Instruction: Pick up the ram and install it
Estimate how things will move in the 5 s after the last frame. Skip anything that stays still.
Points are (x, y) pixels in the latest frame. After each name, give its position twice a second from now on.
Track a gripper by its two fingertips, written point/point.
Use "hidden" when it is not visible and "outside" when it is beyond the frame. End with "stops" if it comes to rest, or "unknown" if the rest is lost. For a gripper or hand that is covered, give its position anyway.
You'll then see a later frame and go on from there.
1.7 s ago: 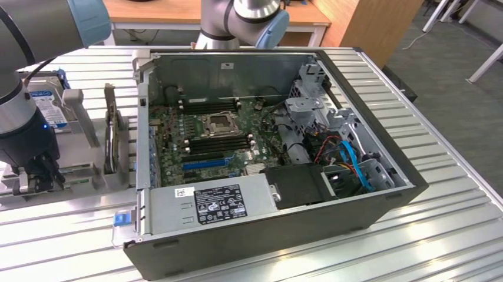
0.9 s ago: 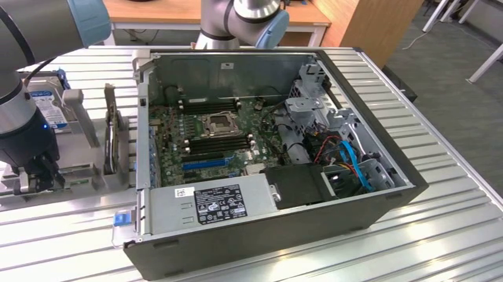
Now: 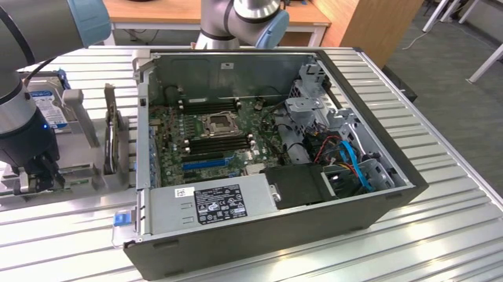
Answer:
green RAM stick: (46, 189) (45, 188) (44, 188) (41, 185) (37, 181) (33, 175) (28, 169) (23, 163) (19, 157) (14, 151) (9, 146)
black robot gripper: (57, 189)/(56, 186) (56, 188)/(55, 185) (55, 187)/(55, 184) (52, 184)/(52, 181) (48, 179)/(48, 176) (43, 173)/(44, 170) (39, 168)/(39, 165) (34, 162)/(34, 159) (29, 156)/(30, 153) (24, 150)/(26, 147) (20, 144)/(21, 141)

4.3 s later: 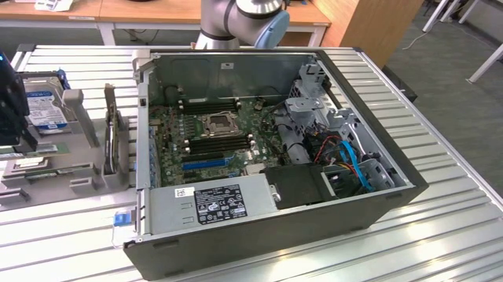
green RAM stick: (16, 154) (11, 148) (6, 141) (2, 132) (1, 126) (1, 120) (0, 114) (0, 110) stops
black robot gripper: (26, 152)/(28, 149) (21, 146)/(23, 143) (16, 139)/(18, 136) (11, 132)/(13, 128) (8, 125)/(10, 122) (5, 119)/(6, 116) (2, 113)/(3, 110) (0, 109)/(1, 106) stops

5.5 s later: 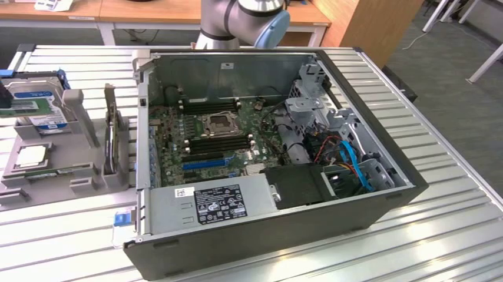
green RAM stick: (0, 109) (6, 108) (12, 108) (23, 107) (39, 106) (54, 106) (69, 105) (83, 104) (97, 104) (111, 103) (126, 102)
black robot gripper: (2, 108)/(5, 105) (13, 107)/(17, 104) (25, 107)/(28, 104) (38, 106)/(41, 103) (54, 105)/(57, 102) (69, 104)/(72, 101) (84, 103)/(87, 100) (98, 103)/(100, 100) (112, 102)/(113, 99) (126, 101)/(127, 98) (141, 101)/(142, 97)

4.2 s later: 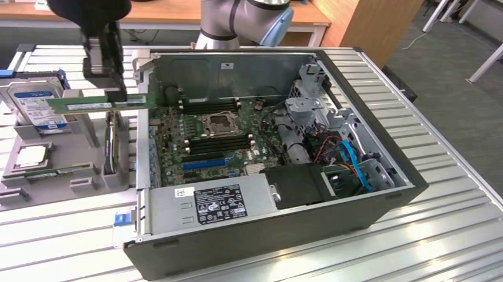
green RAM stick: (102, 103) (117, 103) (131, 102) (146, 101) (158, 100) (171, 100) (183, 99) (194, 98) (204, 98) (215, 97) (222, 97)
black robot gripper: (117, 102)/(119, 99) (132, 101)/(133, 98) (146, 100)/(147, 97) (161, 99)/(162, 96) (173, 99)/(174, 96) (186, 98)/(186, 95) (198, 97)/(199, 94) (209, 97)/(210, 94) (220, 96)/(220, 93) (231, 96)/(231, 93) (238, 95)/(238, 92)

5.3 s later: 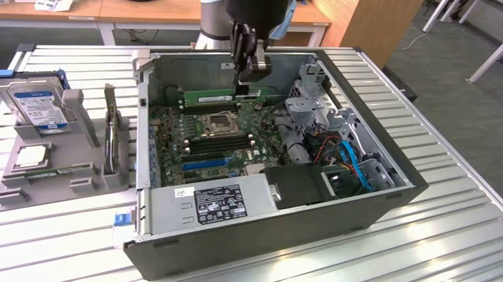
green RAM stick: (226, 97) (225, 94) (224, 91) (223, 88) (222, 85) (221, 82) (221, 81) (220, 79) (219, 79) (219, 81) (219, 84)
black robot gripper: (242, 95)/(241, 92) (241, 91)/(240, 88) (240, 88)/(239, 85) (239, 86)/(238, 82) (238, 83)/(237, 80) (236, 80)/(236, 77) (236, 78)/(235, 75) (235, 77)/(234, 74) (234, 77)/(233, 74) (234, 80)/(233, 76) (234, 82)/(233, 79)

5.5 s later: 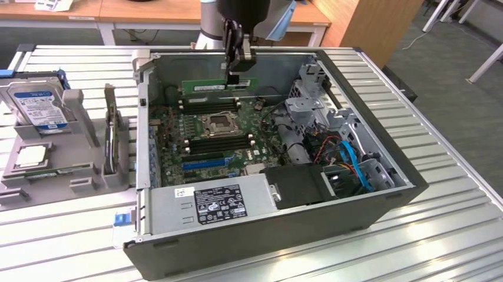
green RAM stick: (219, 86) (219, 89) (218, 92) (217, 94) (217, 97) (216, 99) (216, 101) (219, 101) (222, 100) stops
black robot gripper: (233, 85)/(233, 81) (233, 87)/(232, 84) (232, 90)/(232, 87) (232, 92)/(231, 90) (232, 94)/(231, 92) (231, 96)/(231, 94) (231, 98)/(230, 96) (233, 99)/(233, 96) (236, 99)/(235, 96) stops

